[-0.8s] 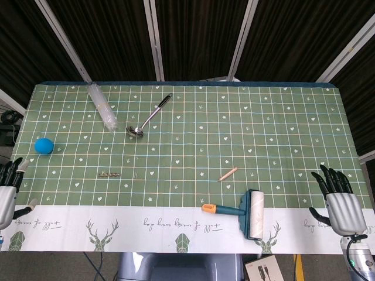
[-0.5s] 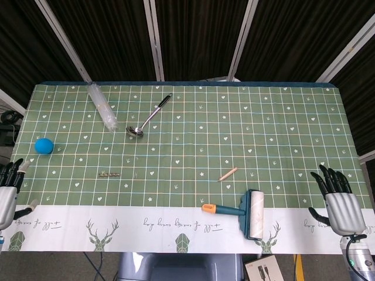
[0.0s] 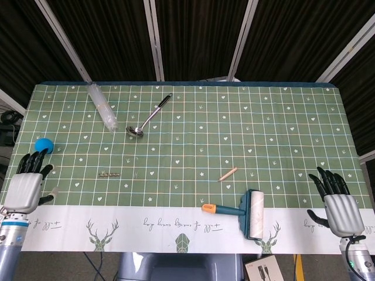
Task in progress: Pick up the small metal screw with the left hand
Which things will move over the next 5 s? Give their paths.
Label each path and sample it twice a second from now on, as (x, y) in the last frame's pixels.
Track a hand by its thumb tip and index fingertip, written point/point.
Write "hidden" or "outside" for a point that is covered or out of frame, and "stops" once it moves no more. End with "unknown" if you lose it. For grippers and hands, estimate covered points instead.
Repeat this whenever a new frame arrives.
small metal screw: (109, 175) (109, 175) (109, 175) (109, 175) (109, 175) hidden hidden hidden (128, 166) (131, 167) (131, 168)
left hand: (57, 189)/(53, 171) (90, 176)/(90, 164) (110, 174)/(109, 167) (113, 176)/(113, 169) (114, 177)/(115, 170) (117, 178)/(118, 171) (119, 178)/(120, 172) (125, 175)/(125, 169) (132, 172)/(131, 165) stops

